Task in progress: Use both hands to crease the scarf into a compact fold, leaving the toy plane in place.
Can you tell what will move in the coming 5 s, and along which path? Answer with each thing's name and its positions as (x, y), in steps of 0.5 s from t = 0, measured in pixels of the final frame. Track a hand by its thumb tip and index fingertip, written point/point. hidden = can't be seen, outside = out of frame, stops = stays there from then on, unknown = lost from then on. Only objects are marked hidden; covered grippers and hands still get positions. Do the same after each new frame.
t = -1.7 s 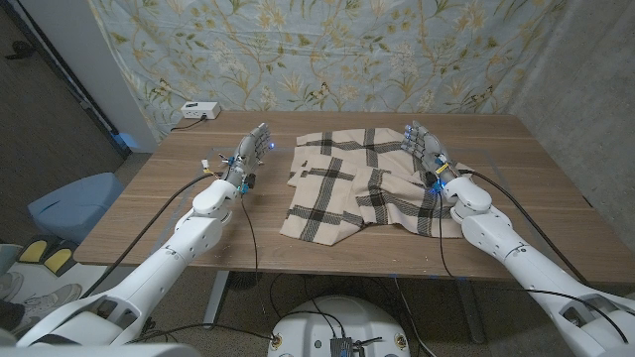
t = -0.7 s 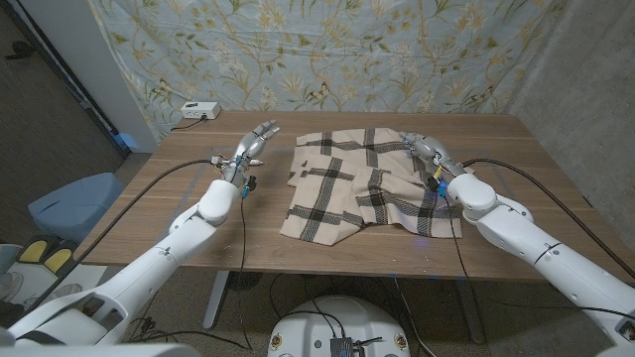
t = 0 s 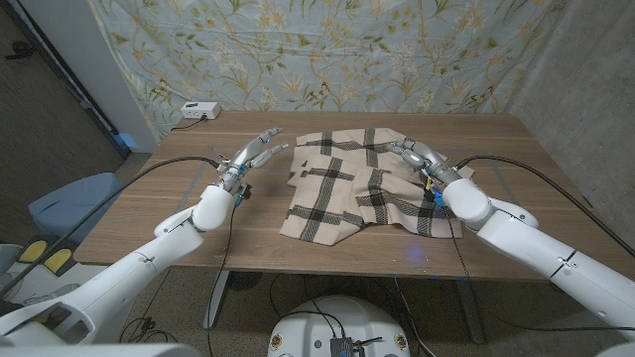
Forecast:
left robot hand: (288, 145)/(282, 129) (294, 157)/(290, 138) (300, 169)/(298, 148) (302, 180)/(303, 157) (299, 195)/(306, 169) (298, 208)/(308, 180) (297, 213)/(308, 184) (297, 217)/(308, 187) (298, 226)/(310, 196) (298, 230)/(311, 203) (299, 220)/(309, 203)
right robot hand: (388, 148)/(390, 143) (381, 160)/(386, 153) (375, 173)/(383, 162) (374, 182)/(381, 172) (380, 193)/(382, 183) (381, 207)/(384, 197) (386, 219)/(393, 206) (399, 214)/(405, 199) (402, 198)/(409, 184) (401, 188)/(407, 175) (402, 183)/(408, 171)

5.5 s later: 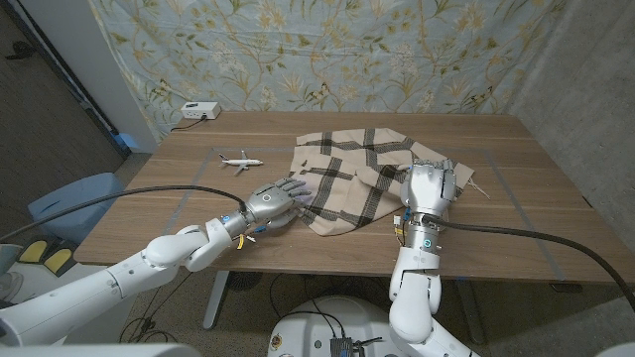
beige plaid scarf: (369, 178) (375, 174) (384, 173) (394, 173) stops
left robot hand: (301, 210)/(308, 203) (289, 179)/(294, 173) (274, 147)/(280, 139) (267, 131)/(271, 124) (265, 127)/(268, 119) stops
right robot hand: (404, 178)/(409, 167) (445, 180)/(451, 170) (499, 190)/(509, 180) (527, 199)/(540, 188) (535, 201)/(548, 191) stops

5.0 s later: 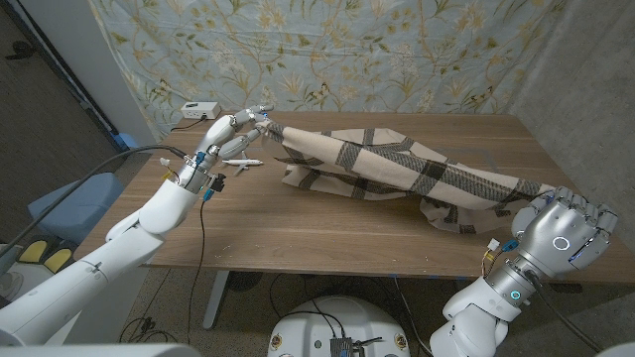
beige plaid scarf: (396, 173) (396, 173) (419, 156) (429, 140) (420, 135) (409, 135) (399, 135) (390, 137) (384, 146) (380, 166) (380, 166)
left robot hand: (265, 127)/(268, 119) (265, 127)/(268, 119) (263, 112)/(267, 106) (274, 101)/(279, 95) (281, 87)/(286, 82) (284, 84)/(285, 79) (286, 82)/(284, 76) (287, 86)/(283, 80) (290, 94)/(285, 85) (293, 102)/(288, 83) (305, 118)/(300, 99)
right robot hand: (536, 201)/(549, 191) (536, 201)/(549, 191) (591, 145)/(601, 135) (624, 98)/(632, 89) (604, 68)/(614, 61) (568, 64)/(578, 57) (534, 63)/(543, 56) (507, 67)/(515, 60) (488, 78)/(498, 69) (471, 93)/(489, 76) (463, 111)/(478, 93)

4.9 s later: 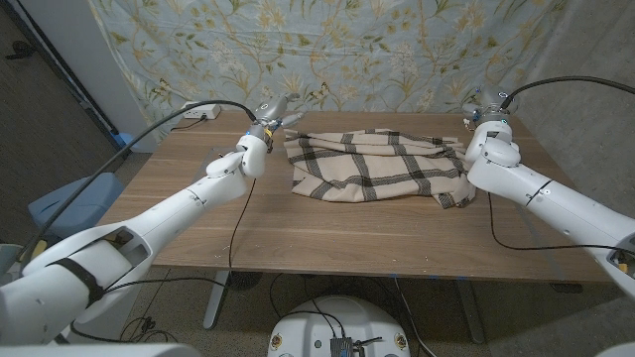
beige plaid scarf: (380, 166) (380, 166) (380, 166) (380, 166) (380, 166) (380, 166) (380, 166) (377, 164) (372, 163) (367, 161) (361, 160)
left robot hand: (303, 115)/(299, 96) (316, 129)/(308, 111) (312, 141)/(311, 124) (315, 148)/(312, 134) (317, 153)/(314, 142) (318, 155)/(316, 145) (319, 156)/(316, 146) (320, 157)/(317, 147) stops
right robot hand: (464, 108)/(479, 90) (457, 121)/(471, 102) (451, 137)/(462, 120) (448, 153)/(456, 136) (444, 170)/(452, 152) (439, 185)/(447, 163) (436, 193)/(441, 172) (438, 183)/(441, 164) (442, 167)/(444, 151) (425, 146)/(429, 132) (397, 129)/(402, 114)

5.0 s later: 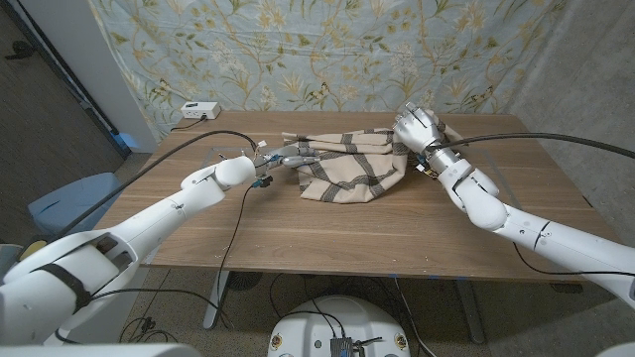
beige plaid scarf: (361, 160) (353, 160) (344, 159) (334, 160) (326, 165) (320, 171) (318, 174) stops
left robot hand: (319, 160)/(316, 152) (317, 159)/(316, 152) (315, 157)/(313, 151) (313, 155)/(311, 150) (308, 155)/(306, 149) (301, 156)/(299, 147) (298, 155)/(296, 145) (289, 148)/(284, 138) (273, 122)/(270, 114) (255, 110)/(251, 101) (241, 107)/(236, 98)
right robot hand: (397, 129)/(402, 114) (372, 123)/(376, 107) (347, 121)/(348, 105) (320, 122)/(319, 106) (302, 135)/(298, 120) (288, 154)/(282, 142) (283, 162)/(273, 155) (284, 158)/(273, 146) (291, 149)/(277, 138) (307, 137)/(296, 119) (323, 127)/(319, 104)

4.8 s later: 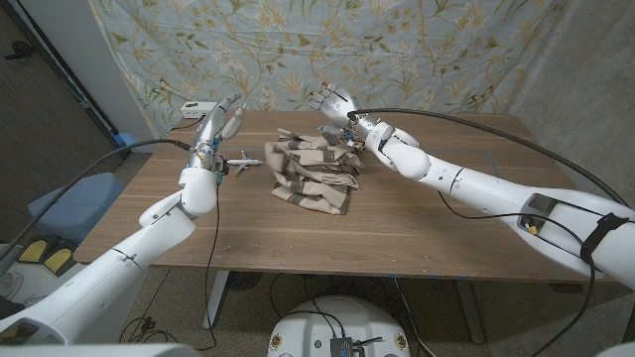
beige plaid scarf: (315, 173) (312, 174) (312, 174) (312, 174) (311, 174) (310, 174) (308, 174) (308, 171) (305, 168) stops
left robot hand: (244, 105)/(239, 95) (237, 109)/(232, 102) (241, 111)/(237, 107) (244, 112)/(239, 108) (245, 112)/(240, 108) (244, 112)/(239, 108) (241, 114)/(236, 110) (238, 115)/(233, 111) stops
right robot hand: (319, 129)/(310, 105) (330, 123)/(334, 103) (349, 138)/(352, 122) (350, 148)/(359, 136) (348, 152)/(355, 142) (342, 154)/(343, 142) (325, 138)/(329, 131) (311, 120)/(316, 115) (294, 104)/(299, 100) (294, 112)/(297, 107) (291, 125)/(291, 112)

